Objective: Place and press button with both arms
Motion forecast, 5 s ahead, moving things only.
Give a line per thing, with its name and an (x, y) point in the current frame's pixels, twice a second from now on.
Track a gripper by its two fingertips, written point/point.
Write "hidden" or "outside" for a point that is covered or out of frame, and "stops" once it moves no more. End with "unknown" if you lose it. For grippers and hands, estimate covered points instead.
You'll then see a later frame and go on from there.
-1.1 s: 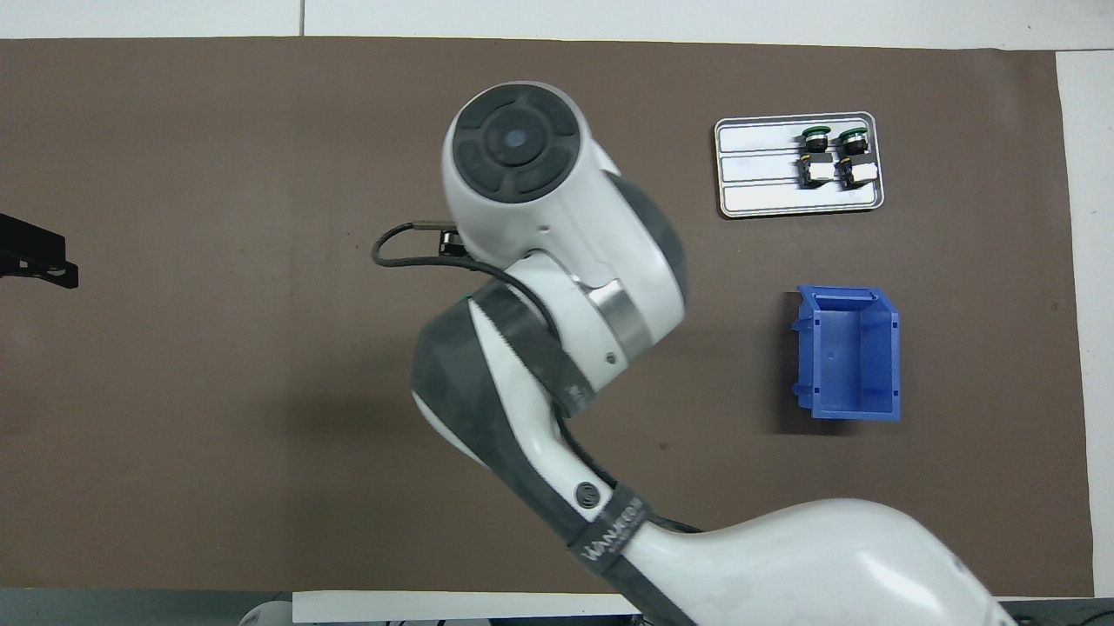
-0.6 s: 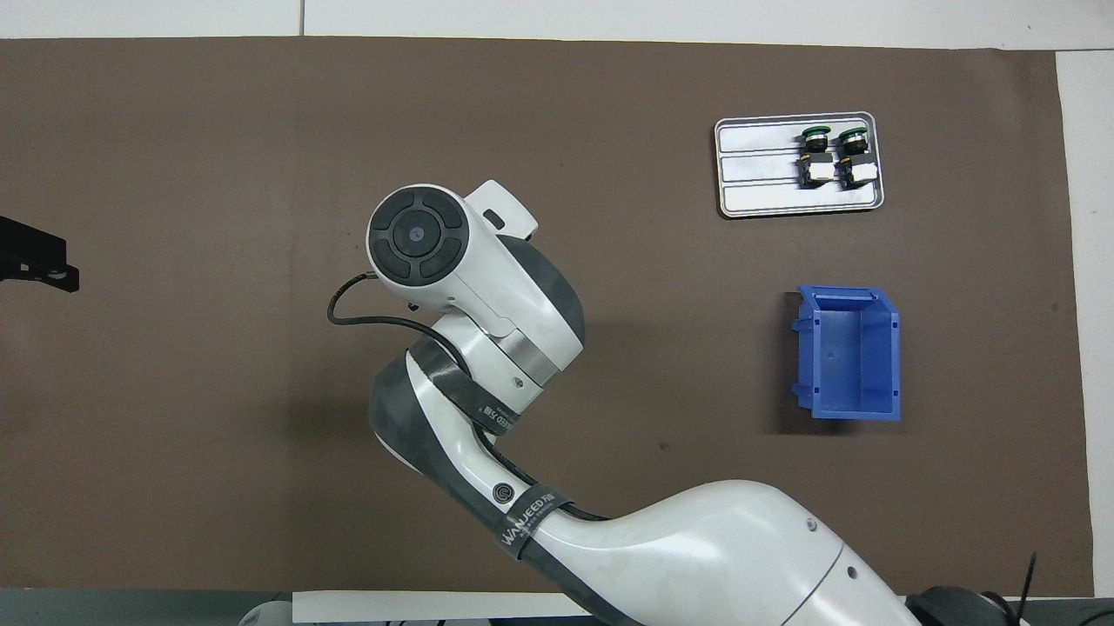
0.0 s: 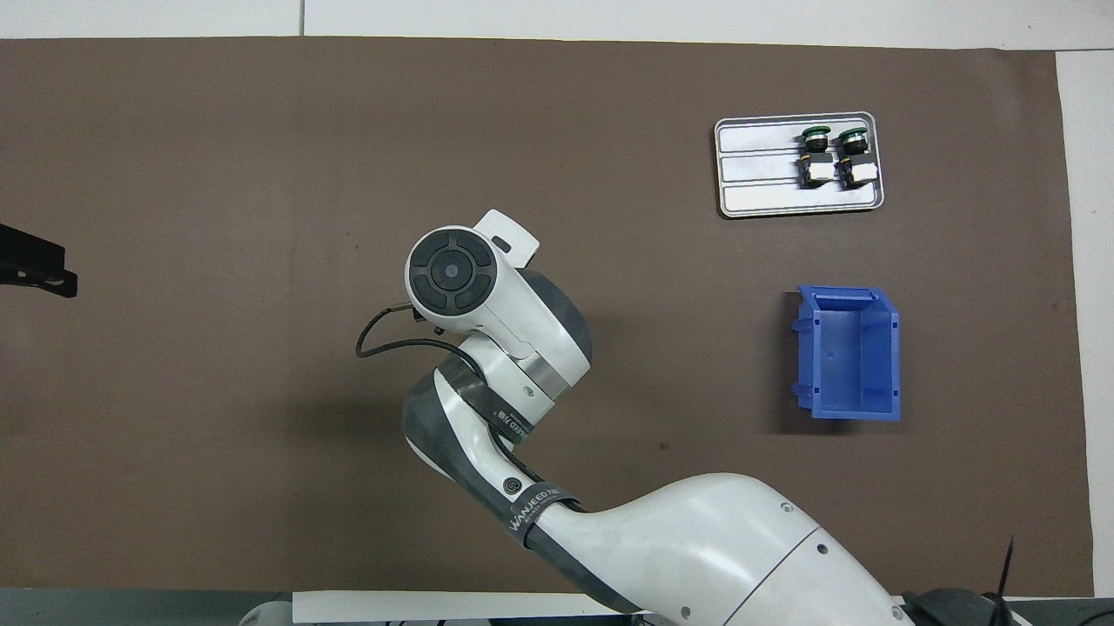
green push button: hidden hidden hidden hidden hidden (877, 307) (868, 323) (858, 330) stops
robot's left gripper: (61, 285)/outside (36, 288)/outside (43, 287)/outside (50, 287)/outside (66, 287)/outside (56, 287)/outside stops
robot's right gripper: (510, 296)/(446, 306) (507, 307)/(452, 317) (490, 308)/(467, 311) (594, 266)/(568, 266) (854, 288)/(826, 290) (879, 322)/(854, 325) (875, 330)/(851, 334) (864, 337)/(841, 341) (857, 338)/(834, 342) (860, 335)/(828, 341) (884, 320)/(847, 326)

